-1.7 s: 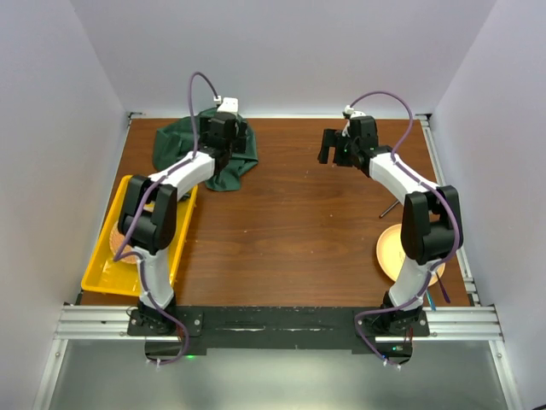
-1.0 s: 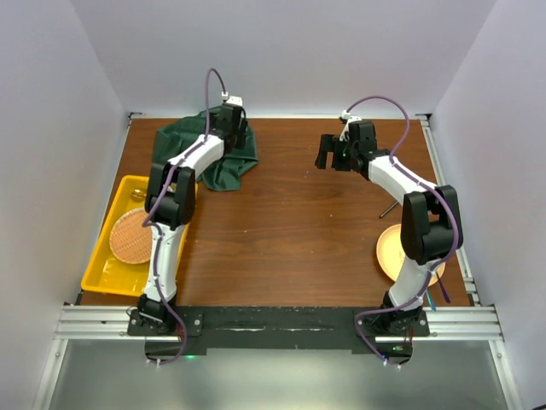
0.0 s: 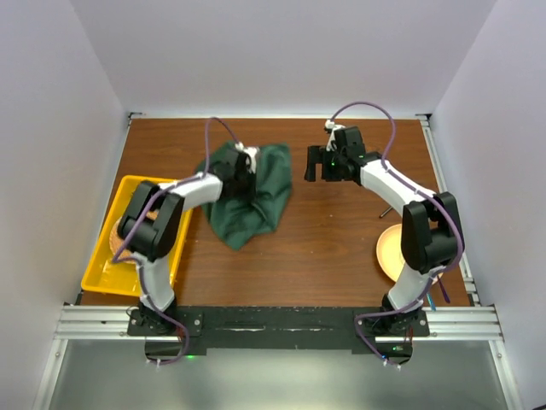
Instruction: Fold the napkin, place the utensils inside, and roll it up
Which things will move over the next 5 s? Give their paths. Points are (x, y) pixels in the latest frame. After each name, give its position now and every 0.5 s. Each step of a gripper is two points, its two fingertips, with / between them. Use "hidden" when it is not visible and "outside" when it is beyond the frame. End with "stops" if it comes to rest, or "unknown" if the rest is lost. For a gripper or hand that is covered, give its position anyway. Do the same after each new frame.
dark green cloth napkin: (247, 194) (274, 223) (298, 249) (293, 242) (275, 238) (270, 236) (274, 203) (279, 160) (278, 158) (277, 192) (287, 212)
robot's left gripper: (257, 198)/(257, 198) (261, 212)/(280, 219) (293, 203)/(309, 213) (297, 205)/(300, 207) (267, 193)/(267, 193) (270, 194)/(270, 194) (268, 189)/(268, 189) (239, 132)/(239, 132) (143, 113)/(143, 113) (194, 101)/(194, 101) (231, 150)/(231, 150)
robot's right gripper: (306, 178)/(331, 177) (323, 206)/(351, 211) (351, 222)/(367, 229) (351, 226)/(366, 232) (337, 218)/(360, 223) (330, 203)/(350, 207) (333, 201)/(343, 203) (347, 159)/(347, 159) (407, 130)/(408, 130) (397, 125)/(397, 125) (354, 158)/(354, 158)

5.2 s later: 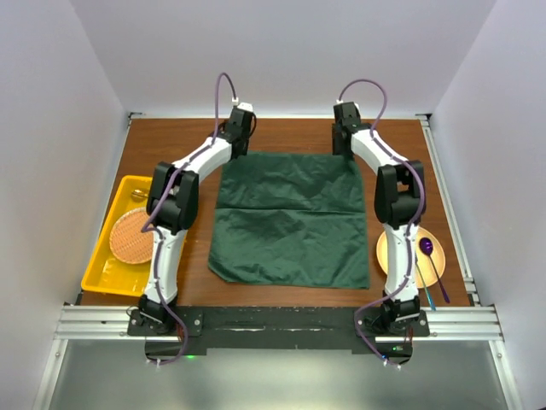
dark green cloth napkin: (290, 220) (290, 220) (290, 220) (290, 220) (290, 220) (290, 220) (290, 220) (288, 221) (291, 219) (304, 209) (311, 203)
robot's left gripper: (228, 145)/(238, 147) (205, 158)/(224, 157) (159, 185)/(180, 181) (157, 189)/(177, 185) (158, 190)/(178, 186) (150, 190)/(169, 185) (148, 190)/(168, 184) (146, 191)/(167, 184) (148, 187)/(168, 180) (172, 184)/(192, 179) (184, 184)/(203, 180)
robot's right gripper: (340, 152)/(354, 151) (304, 181)/(327, 176) (226, 288)/(241, 267) (221, 273)/(224, 269) (215, 259)/(231, 245) (211, 287)/(217, 278) (207, 283)/(213, 273) (205, 282)/(209, 276) (225, 244)/(226, 244) (302, 180)/(303, 180) (324, 163)/(325, 163)

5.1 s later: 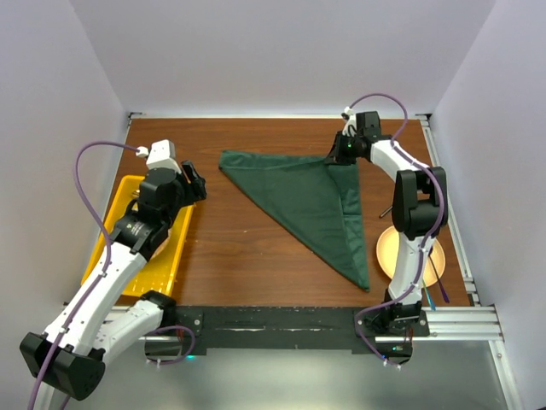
robot's left gripper: (184, 184)/(203, 179) (186, 183)/(205, 179) (187, 182)/(206, 178) (188, 182)/(207, 178) (209, 176)/(223, 174) (257, 154)/(257, 154) (256, 156)/(256, 156) (244, 155)/(244, 155) (238, 155)/(238, 155) (229, 150)/(229, 150) (217, 153)/(219, 152)
robot's right gripper: (325, 163)/(325, 163) (339, 165)/(339, 165) (346, 162)/(347, 162) (350, 157)/(351, 157) (349, 151)/(365, 157) (337, 198)/(354, 201) (355, 248)/(361, 251) (360, 269)/(365, 272) (359, 278)/(363, 281) (354, 269)/(359, 273) (355, 263)/(361, 266)

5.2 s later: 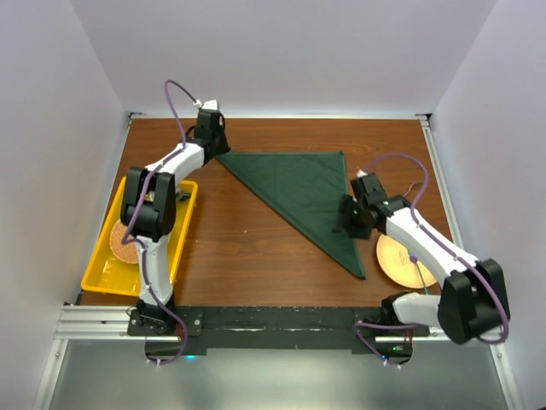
silver metal fork: (400, 199) (400, 199) (400, 199) (400, 199) (395, 195) (341, 191) (295, 194) (292, 203) stops
robot's left gripper: (222, 147)/(227, 146) (261, 174)/(262, 174) (257, 174)/(270, 174) (299, 199)/(313, 205) (286, 206)/(300, 213) (265, 173)/(278, 171) (260, 178)/(273, 174) (211, 179)/(226, 172) (208, 186)/(224, 179) (204, 186)/(220, 179) (214, 189)/(230, 183)
robot's right gripper: (333, 231)/(349, 236) (289, 216)/(292, 216) (304, 210)/(324, 212) (386, 187)/(404, 199) (394, 200)/(396, 201) (316, 176)/(317, 176) (298, 201)/(299, 201) (298, 208)/(299, 207) (294, 209)/(294, 208) (280, 204)/(293, 192) (295, 199)/(305, 195)

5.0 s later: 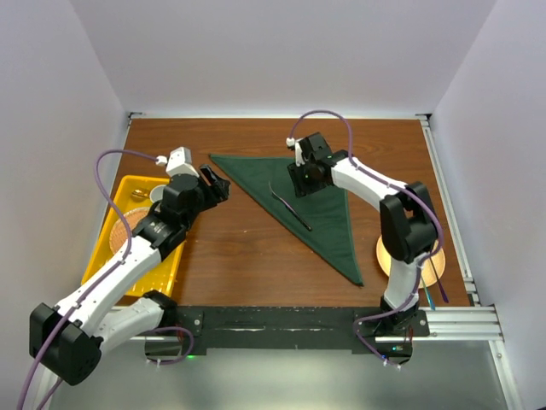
silver metal fork: (289, 206) (289, 206) (289, 206) (289, 206) (287, 207) (282, 211) (280, 206) (279, 197) (278, 191) (281, 202) (281, 202)
robot's left gripper: (211, 188)/(228, 182) (254, 193)/(270, 188) (274, 196)/(286, 191) (271, 200)/(279, 196) (272, 196)/(276, 194) (273, 195)/(273, 195) (272, 183)/(272, 183) (269, 180)/(269, 180) (231, 179)/(241, 171) (217, 186)/(229, 180) (218, 189)/(230, 182)
robot's right gripper: (297, 195)/(307, 191) (302, 205)/(314, 202) (333, 196)/(351, 195) (339, 206)/(357, 205) (338, 207)/(357, 205) (322, 207)/(343, 204) (284, 210)/(297, 205) (279, 215)/(283, 213) (283, 205)/(285, 204) (288, 218)/(290, 216) (288, 217)/(291, 214)

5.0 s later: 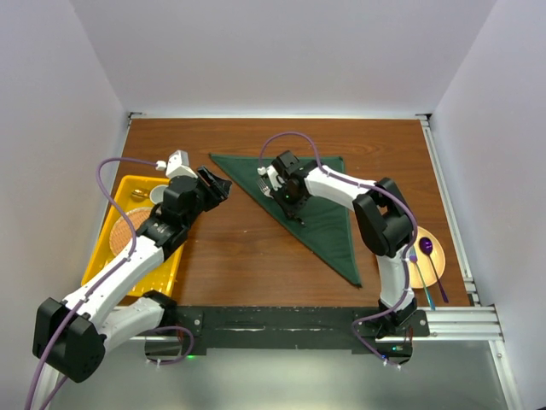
dark green cloth napkin: (303, 199) (303, 199) (303, 199) (303, 199) (303, 199) (303, 199) (304, 199) (310, 204) (314, 207) stops
robot's left gripper: (218, 189)/(230, 182) (219, 189)/(230, 183) (220, 186)/(232, 178) (216, 172)/(228, 164) (210, 167)/(220, 161) (213, 160)/(220, 156) (219, 155)/(219, 155) (269, 168)/(269, 168) (290, 193)/(290, 193) (297, 208)/(297, 208) (287, 217)/(301, 219)
robot's right gripper: (288, 217)/(291, 214) (286, 218)/(292, 213) (288, 215)/(290, 213) (286, 216)/(292, 211) (292, 187)/(303, 181) (303, 205)/(315, 199) (307, 207)/(319, 201) (319, 212)/(333, 208) (327, 216)/(342, 212) (329, 223)/(345, 219) (328, 223)/(344, 220)

